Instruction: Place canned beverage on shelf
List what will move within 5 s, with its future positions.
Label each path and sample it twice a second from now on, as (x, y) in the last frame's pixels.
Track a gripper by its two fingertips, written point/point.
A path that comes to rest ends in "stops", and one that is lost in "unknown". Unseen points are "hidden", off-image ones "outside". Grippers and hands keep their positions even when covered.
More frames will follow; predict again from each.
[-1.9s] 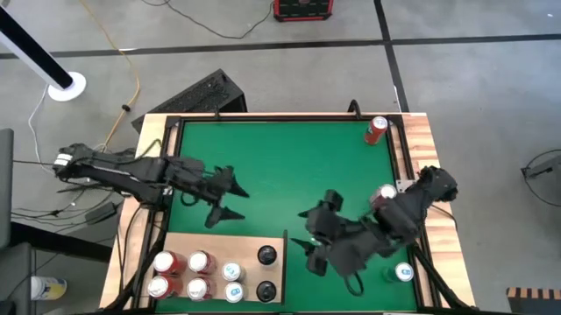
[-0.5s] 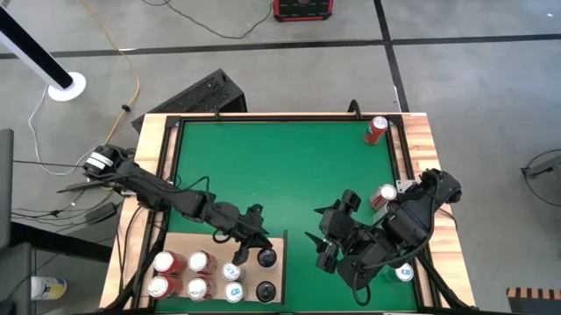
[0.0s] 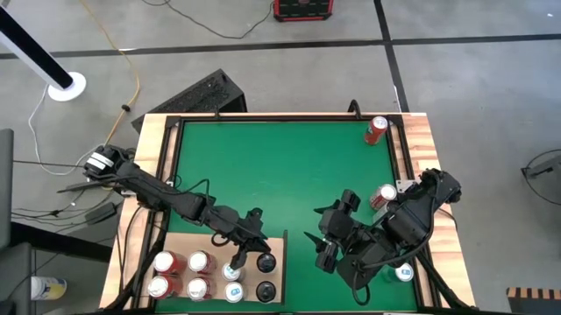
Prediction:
robot's left gripper: (271, 252)/(271, 252) (269, 255)/(269, 255) (269, 251)/(269, 251) (231, 241)/(231, 241) (214, 266)/(214, 266) (219, 279)/(219, 279) (224, 280)/(224, 280) (225, 280)/(225, 280) (219, 274)/(219, 274) (206, 228)/(206, 228) (197, 200)/(197, 200)
robot's right gripper: (305, 231)/(315, 209) (305, 231)/(315, 209) (305, 231)/(315, 209) (304, 231)/(314, 209) (300, 220)/(311, 199) (299, 222)/(309, 201) (299, 223)/(309, 202) (299, 223)/(309, 202) (299, 223)/(309, 202) (298, 223)/(308, 202) (295, 208)/(308, 191)

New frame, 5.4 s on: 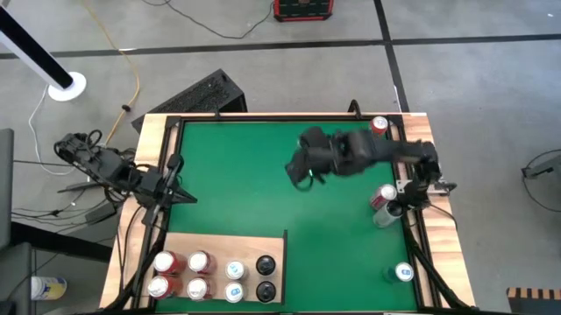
red soda can: (376, 130) (376, 130) (376, 130) (376, 130) (376, 130) (376, 130) (376, 130) (358, 129) (310, 140) (251, 169) (207, 206)
robot's left gripper: (197, 202)/(197, 202) (194, 170)/(194, 170) (193, 163)/(193, 163) (194, 164)/(194, 164) (194, 164)/(194, 164) (194, 164)/(194, 164) (194, 164)/(194, 164) (194, 164)/(194, 164) (194, 165)/(194, 165) (190, 140)/(190, 140) (181, 140)/(181, 140)
robot's right gripper: (296, 157)/(313, 146) (344, 94)/(361, 88) (364, 102)/(381, 102) (369, 112)/(388, 114) (372, 113)/(390, 118) (372, 122)/(389, 129) (371, 125)/(386, 131) (355, 126)/(370, 128) (313, 125)/(328, 121) (248, 169)/(260, 157) (205, 206)/(215, 190)

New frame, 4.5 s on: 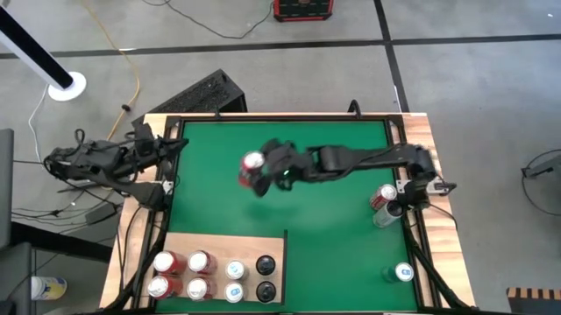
red soda can: (251, 169) (207, 206) (213, 202) (219, 198) stops
robot's left gripper: (190, 140)/(190, 140) (181, 140)/(181, 140) (186, 152)/(186, 152) (186, 158)/(186, 158) (187, 159)/(187, 159) (189, 160)/(189, 160) (210, 177)/(210, 188) (226, 180)/(225, 200) (230, 185)/(227, 205) (223, 187)/(221, 205) (222, 190)/(220, 205)
robot's right gripper: (248, 169)/(260, 157) (205, 206)/(215, 190) (208, 211)/(217, 196) (218, 197)/(224, 182) (216, 204)/(223, 186) (214, 199)/(222, 179) (255, 173)/(260, 147) (302, 150)/(307, 125) (319, 148)/(325, 126) (321, 148)/(327, 126) (321, 143)/(328, 122)

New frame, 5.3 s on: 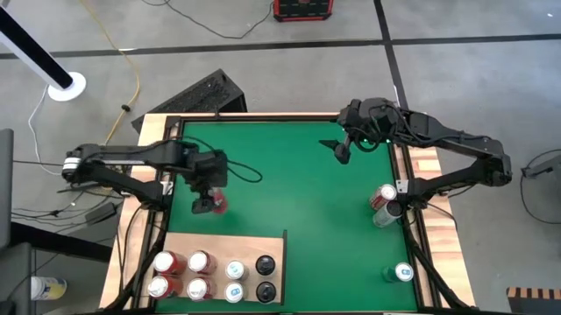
red soda can: (216, 200) (187, 217) (178, 233) (177, 236) (178, 239) stops
robot's left gripper: (217, 189)/(215, 205) (186, 206)/(183, 223) (180, 221)/(176, 239) (180, 225)/(176, 243) (182, 228)/(176, 249) (181, 228)/(174, 251) (177, 225)/(171, 247) (196, 215)/(189, 237) (199, 225)/(197, 230) (196, 232)/(196, 232) (194, 233)/(194, 233)

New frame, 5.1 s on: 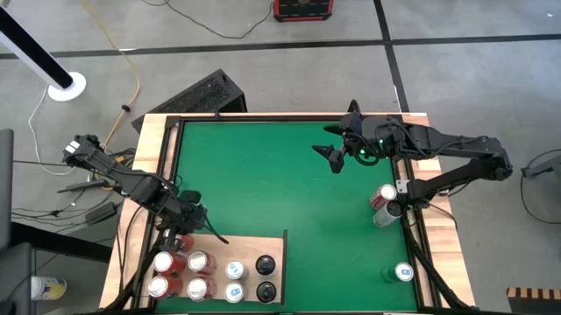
red and silver soda can: (383, 197) (383, 197) (383, 197) (383, 197) (383, 197) (383, 197) (381, 197) (376, 199) (349, 182) (312, 178) (277, 191)
robot's left gripper: (192, 233)/(192, 233) (189, 233)/(189, 233) (203, 214)/(203, 214) (195, 180)/(195, 180) (189, 176)/(189, 176) (191, 181)/(191, 181) stops
robot's right gripper: (311, 146)/(323, 129) (311, 146)/(323, 129) (318, 163)/(328, 148) (361, 175)/(380, 166) (366, 185)/(388, 182) (379, 192)/(402, 190) (377, 194)/(399, 193) (373, 196)/(391, 196) (349, 179)/(366, 177) (287, 167)/(301, 157) (256, 194)/(266, 181)

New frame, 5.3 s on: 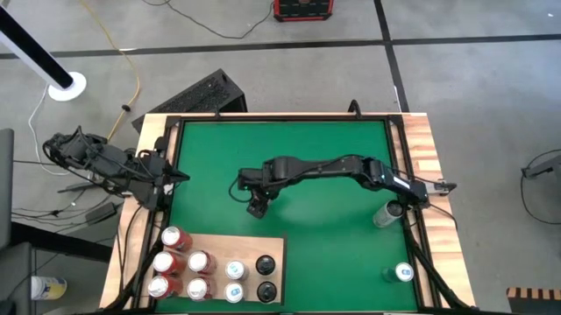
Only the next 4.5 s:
robot's left gripper: (191, 179)/(191, 179) (191, 179)/(191, 179) (193, 179)/(193, 179) (234, 180)/(234, 182) (254, 171)/(253, 187) (265, 176)/(262, 198) (266, 185)/(265, 206) (259, 186)/(255, 207) (257, 190)/(254, 205) (249, 185)/(247, 201)
robot's right gripper: (257, 204)/(266, 190) (254, 206)/(264, 191) (261, 209)/(270, 193) (299, 175)/(307, 155) (340, 157)/(351, 141) (349, 156)/(359, 144) (354, 166)/(360, 150) (352, 165)/(358, 151) (346, 167)/(354, 154) (346, 167)/(354, 155)

